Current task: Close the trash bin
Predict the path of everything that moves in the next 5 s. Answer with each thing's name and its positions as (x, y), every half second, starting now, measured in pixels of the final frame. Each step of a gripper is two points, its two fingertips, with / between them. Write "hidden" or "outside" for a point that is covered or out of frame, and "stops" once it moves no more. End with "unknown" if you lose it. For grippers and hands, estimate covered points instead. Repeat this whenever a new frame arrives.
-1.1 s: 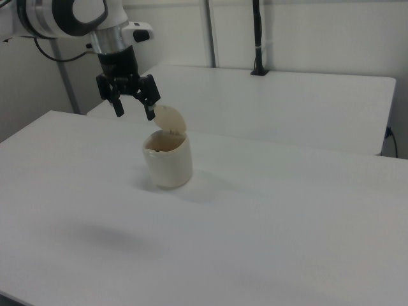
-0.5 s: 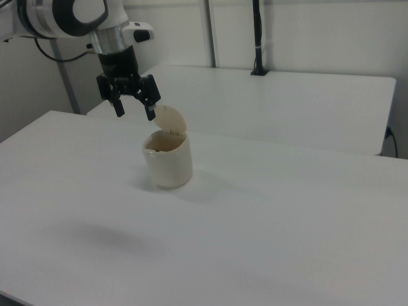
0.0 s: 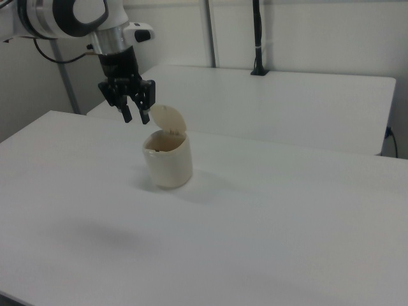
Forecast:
cream trash bin lid: (169, 119) (169, 119) (169, 119) (169, 119) (169, 120) (167, 124) (165, 134) (165, 137) stops
gripper: (147, 122)/(130, 121) (140, 123)/(140, 123) (153, 109)/(152, 109) (168, 92)/(167, 91) (169, 101)/(169, 101) (167, 117)/(167, 117) (165, 134)/(165, 134) (164, 145)/(164, 145) (165, 143)/(164, 143) (151, 127)/(150, 127) (133, 121)/(131, 121)

